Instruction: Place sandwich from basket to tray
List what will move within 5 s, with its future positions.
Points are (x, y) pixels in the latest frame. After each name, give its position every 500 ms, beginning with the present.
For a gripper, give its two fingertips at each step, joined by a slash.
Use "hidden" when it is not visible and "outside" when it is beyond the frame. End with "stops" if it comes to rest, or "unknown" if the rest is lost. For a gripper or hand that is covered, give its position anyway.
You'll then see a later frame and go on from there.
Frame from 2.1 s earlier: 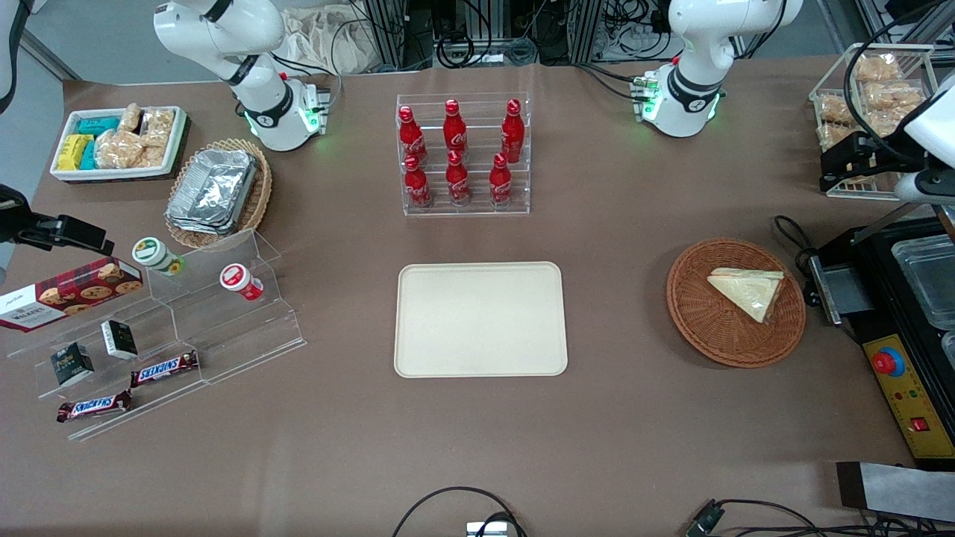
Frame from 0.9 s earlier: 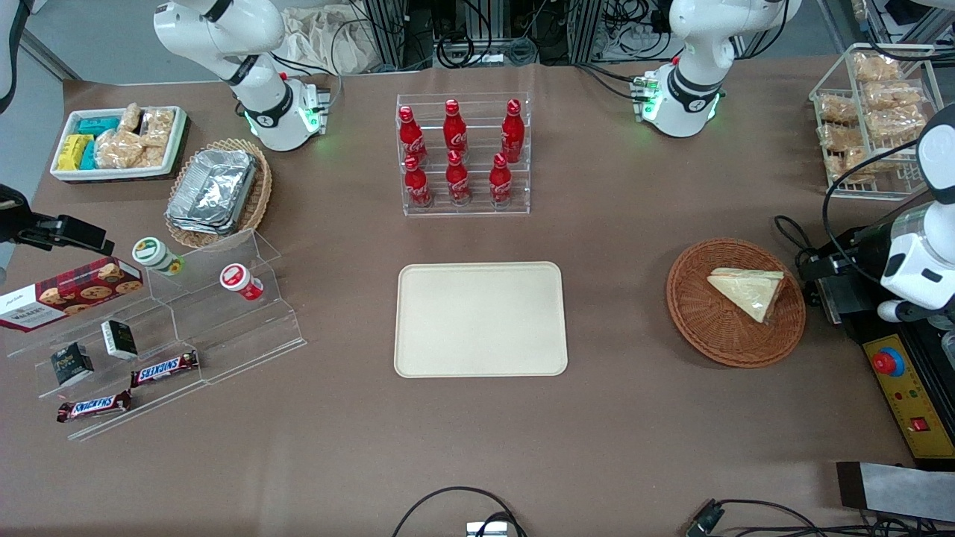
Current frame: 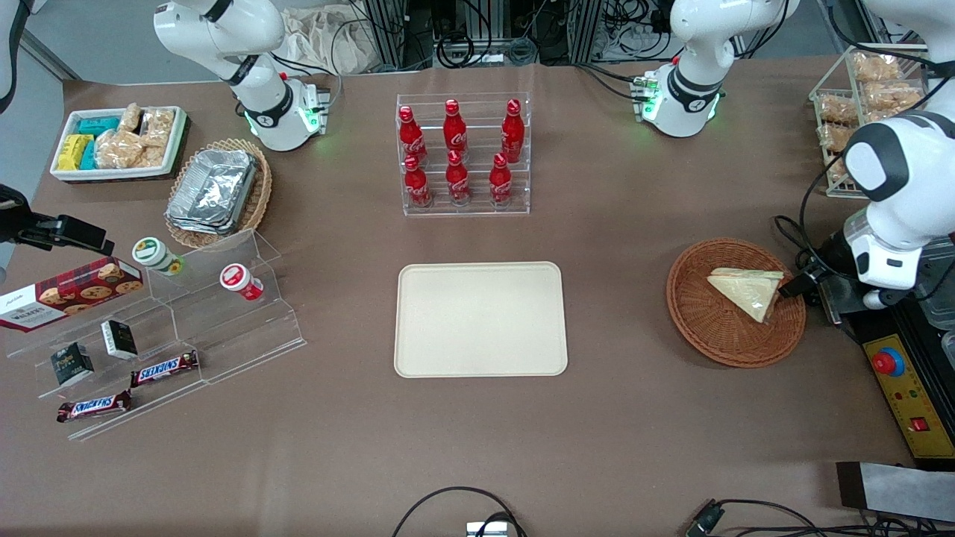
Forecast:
wrapped triangular sandwich: (749, 291) (749, 291) (749, 291) (749, 291) (749, 291) (749, 289) (756, 280) (766, 265) (740, 263) (683, 261) (622, 265)
gripper: (784, 293)/(814, 270) (771, 290)/(798, 267) (762, 288)/(788, 266) (758, 296)/(783, 274) (754, 298)/(775, 279) (755, 296)/(763, 288) (766, 283)/(773, 279) (779, 262)/(787, 261) (751, 254)/(760, 255) (681, 247)/(690, 249) (625, 251)/(633, 252)

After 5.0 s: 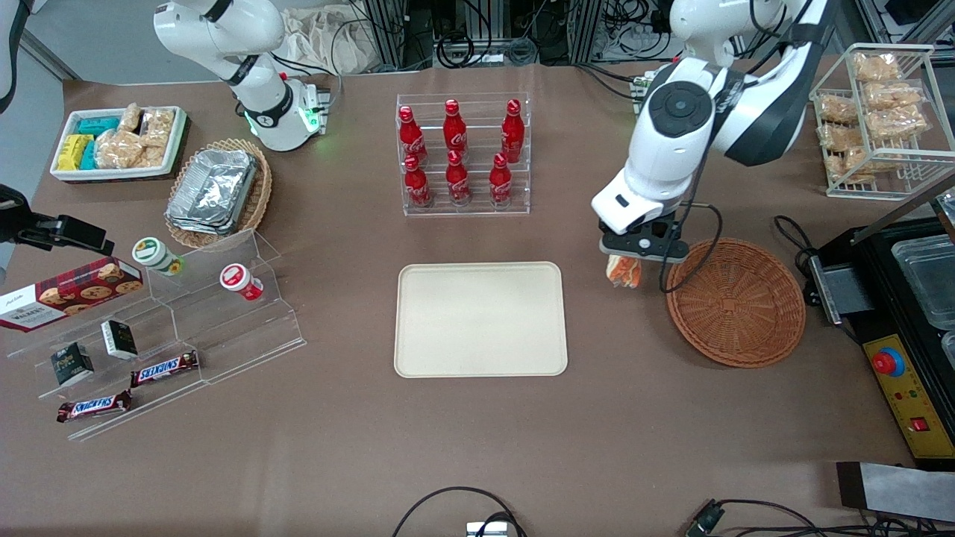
wrapped triangular sandwich: (625, 264) (573, 277) (554, 286) (544, 296) (539, 305) (536, 306) (534, 305) (533, 304) (533, 304) hidden (533, 304)
gripper: (627, 250)/(636, 251) (573, 265)/(582, 266) (548, 272)/(555, 273) (540, 293)/(548, 293) (536, 301)/(543, 302) (530, 303)/(537, 304) (528, 306)/(536, 307) (518, 305)/(542, 308) (516, 304)/(556, 308) (529, 308)/(572, 308) (563, 312)/(610, 305)

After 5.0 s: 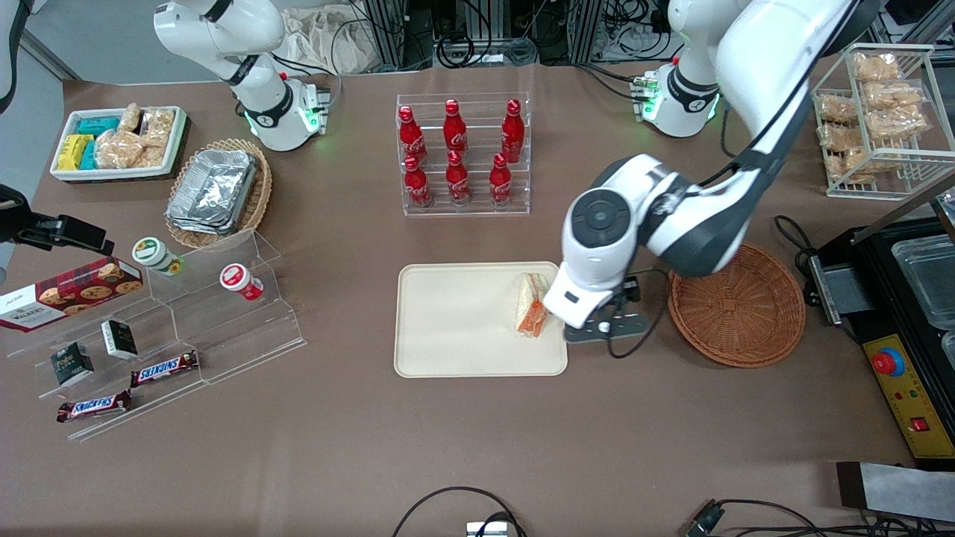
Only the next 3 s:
gripper: (569, 313)/(617, 306) (600, 313)/(650, 302) (673, 305)/(730, 300) (726, 281)/(787, 280) (785, 252)/(852, 256) (795, 229)/(864, 233) unknown

